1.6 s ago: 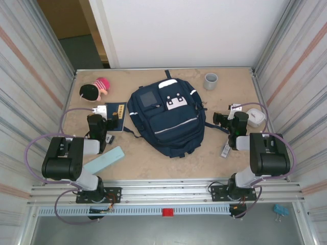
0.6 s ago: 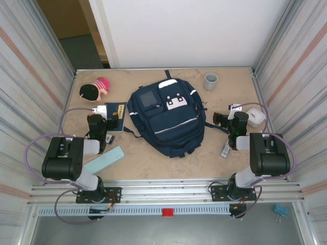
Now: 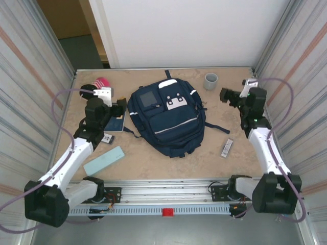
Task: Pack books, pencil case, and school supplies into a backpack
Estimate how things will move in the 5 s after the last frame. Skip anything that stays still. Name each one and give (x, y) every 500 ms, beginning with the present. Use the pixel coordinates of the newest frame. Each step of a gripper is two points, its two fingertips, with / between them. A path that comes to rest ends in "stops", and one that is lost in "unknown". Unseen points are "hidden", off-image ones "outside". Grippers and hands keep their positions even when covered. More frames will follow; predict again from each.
navy blue backpack: (168, 117) (169, 117) (170, 117) (172, 117) (173, 118) (172, 116) (166, 116) (160, 114) stops
robot's left gripper: (109, 97)/(123, 98) (142, 129)/(150, 129) (140, 123)/(148, 122) (149, 111)/(159, 120) (181, 124)/(183, 139) (182, 127)/(183, 135) (171, 116)/(171, 116) (158, 106)/(158, 107) (157, 107)/(157, 108) (157, 104)/(157, 105) (159, 102)/(159, 102)
robot's right gripper: (227, 88)/(245, 92) (191, 121)/(205, 125) (173, 139)/(186, 141) (187, 125)/(200, 129) (199, 124)/(209, 131) (200, 127)/(209, 133) (202, 123)/(212, 127) (194, 126)/(203, 124) (191, 122)/(194, 119) (194, 121)/(195, 121) (192, 128)/(193, 127)

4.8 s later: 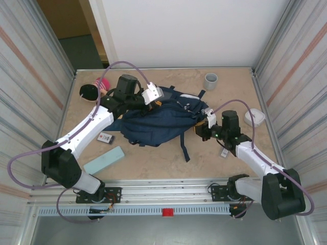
navy blue backpack: (160, 115) (160, 115) (160, 115) (159, 112) (159, 114) (161, 114) (162, 116) (160, 118) (157, 120) (155, 120) (154, 120)
robot's left gripper: (160, 102)/(160, 102) (158, 103)/(159, 103) (158, 102)/(158, 103) (158, 98)/(159, 99) (159, 100)/(159, 101) (158, 100)/(159, 101) (156, 100)/(156, 101) (156, 106)/(156, 107) (154, 109)/(154, 109) stops
robot's right gripper: (194, 125)/(195, 125) (189, 129)/(191, 128) (189, 128)/(190, 128) (186, 130)/(187, 130) (187, 127)/(188, 127) (189, 123)/(190, 123) (187, 128)/(188, 128) (187, 126)/(190, 125) (191, 124)/(196, 123) (185, 123)/(189, 120) (183, 120)/(184, 119)

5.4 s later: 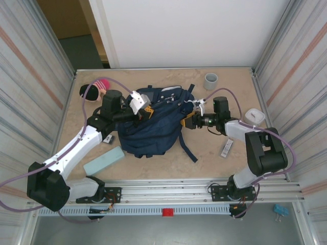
navy blue backpack: (154, 120) (153, 120) (153, 120) (154, 120) (154, 119) (156, 117) (157, 115) (157, 116) (158, 117) stops
robot's left gripper: (153, 110)/(153, 110) (153, 109)/(153, 109) (152, 107)/(153, 107) (152, 106)/(153, 107) (152, 104)/(152, 104) (158, 102)/(159, 103) (165, 104)/(165, 105) (162, 108)/(162, 108) (161, 110)/(164, 114) (155, 137)/(162, 141) (149, 141)/(156, 143)
robot's right gripper: (181, 120)/(184, 117) (182, 120)/(182, 119) (180, 120)/(181, 119) (180, 121)/(181, 121) (181, 121)/(182, 120) (174, 129)/(175, 128) (162, 133)/(167, 133) (175, 124)/(184, 129) (175, 120)/(175, 121) (169, 117)/(169, 117) (164, 120)/(164, 120)

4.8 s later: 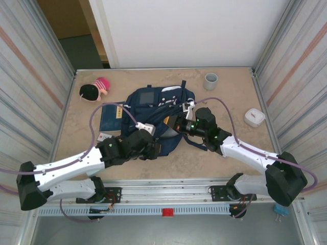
navy blue backpack: (158, 119) (158, 120) (160, 120) (164, 121) (167, 122) (173, 122) (173, 124) (179, 131) (178, 128) (176, 126) (176, 125)
robot's left gripper: (150, 144)/(158, 146) (153, 141)/(158, 142) (150, 139)/(150, 139) (155, 144)/(155, 144) (159, 144)/(159, 144) (154, 143)/(155, 143) (155, 143)/(156, 143) (142, 132)/(142, 132) (134, 125)/(141, 125) (132, 123)/(141, 122) (137, 127)/(147, 126)
robot's right gripper: (165, 119)/(166, 119) (163, 120)/(164, 120) (172, 121)/(173, 121) (170, 121)/(175, 125) (177, 122)/(178, 123) (181, 115)/(186, 121) (183, 120)/(184, 121) (188, 103)/(189, 103) (187, 100)/(188, 100) (183, 121)/(191, 125) (198, 138)/(210, 141)

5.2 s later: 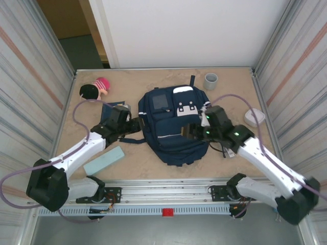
navy blue backpack: (176, 125) (176, 125) (176, 125) (176, 125) (177, 125) (185, 125) (192, 125) stops
blue book with yellow label: (112, 116) (112, 116) (112, 116) (112, 116) (112, 116) (113, 116) (114, 116) (130, 120) (134, 125) stops
robot's left gripper: (131, 125)/(141, 122) (117, 119)/(128, 114) (118, 117)/(130, 112) (111, 113)/(123, 108) (110, 114)/(122, 109) (112, 119)/(123, 113) (115, 116)/(127, 112) (138, 124)/(150, 122) (126, 117)/(136, 113) (120, 128)/(130, 125) (124, 129)/(133, 125)
robot's right gripper: (184, 130)/(195, 132) (148, 118)/(158, 118) (162, 117)/(171, 119) (151, 113)/(161, 114) (132, 122)/(142, 121) (147, 121)/(157, 121) (150, 111)/(160, 110) (161, 122)/(172, 121) (146, 127)/(157, 125) (142, 136)/(150, 134) (144, 135)/(148, 134)

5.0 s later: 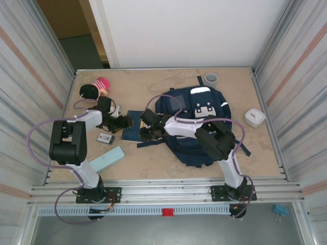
navy blue backpack: (194, 125) (194, 125) (194, 125) (194, 125) (194, 125) (194, 125) (192, 125) (191, 125) (189, 125) (160, 121) (154, 120)
blue book with yellow label: (135, 126) (135, 124) (135, 122) (139, 110) (150, 103) (164, 104) (180, 105) (197, 107) (215, 109) (204, 110) (179, 122)
robot's left gripper: (124, 129)/(133, 125) (127, 122)/(135, 119) (132, 133)/(136, 131) (132, 118)/(133, 117) (156, 119)/(156, 119) (162, 115)/(162, 116) (149, 109)/(157, 114) (175, 117)/(185, 121) (164, 120)/(174, 122) (131, 120)/(144, 119) (154, 104)/(162, 119)
robot's right gripper: (144, 135)/(148, 134) (144, 135)/(149, 134) (144, 134)/(148, 134) (149, 118)/(157, 117) (170, 108)/(176, 105) (173, 110)/(174, 109) (191, 110)/(192, 109) (216, 114)/(217, 114) (216, 116)/(217, 117) (208, 117)/(209, 117) (189, 125)/(190, 124)

